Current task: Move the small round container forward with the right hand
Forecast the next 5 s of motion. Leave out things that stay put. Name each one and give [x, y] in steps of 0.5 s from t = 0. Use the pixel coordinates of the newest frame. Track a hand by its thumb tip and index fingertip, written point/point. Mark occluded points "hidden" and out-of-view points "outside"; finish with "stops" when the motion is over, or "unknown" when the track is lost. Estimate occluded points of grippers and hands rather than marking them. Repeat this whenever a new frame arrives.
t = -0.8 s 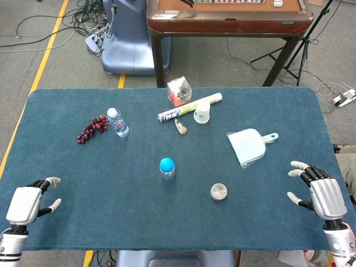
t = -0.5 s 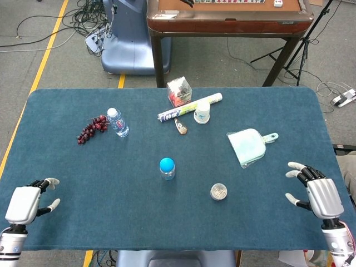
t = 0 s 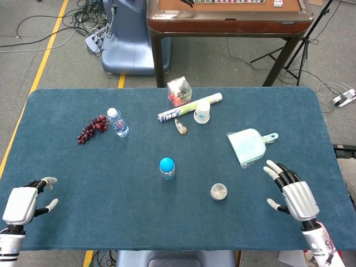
small round clear container: [219, 192] [219, 192] [219, 192] [218, 192] [218, 188] [219, 184] [219, 182] [218, 179] [215, 171] [214, 166] [214, 165]
left hand: [57, 200]/[57, 180] [55, 198]/[54, 178] [53, 197]/[52, 178] [51, 197]/[49, 179] [49, 197]/[47, 181] [49, 197]/[47, 181] [49, 197]/[46, 182] [49, 197]/[46, 182] [47, 197]/[45, 182] [46, 197]/[44, 182] [44, 197]/[42, 182]
right hand: [268, 200]/[264, 168] [246, 201]/[237, 170] [226, 203]/[213, 172] [218, 202]/[205, 171] [215, 197]/[203, 166] [213, 192]/[201, 161] [216, 191]/[203, 160] [219, 188]/[206, 156] [213, 180]/[201, 149] [208, 175]/[194, 144] [212, 179]/[197, 149]

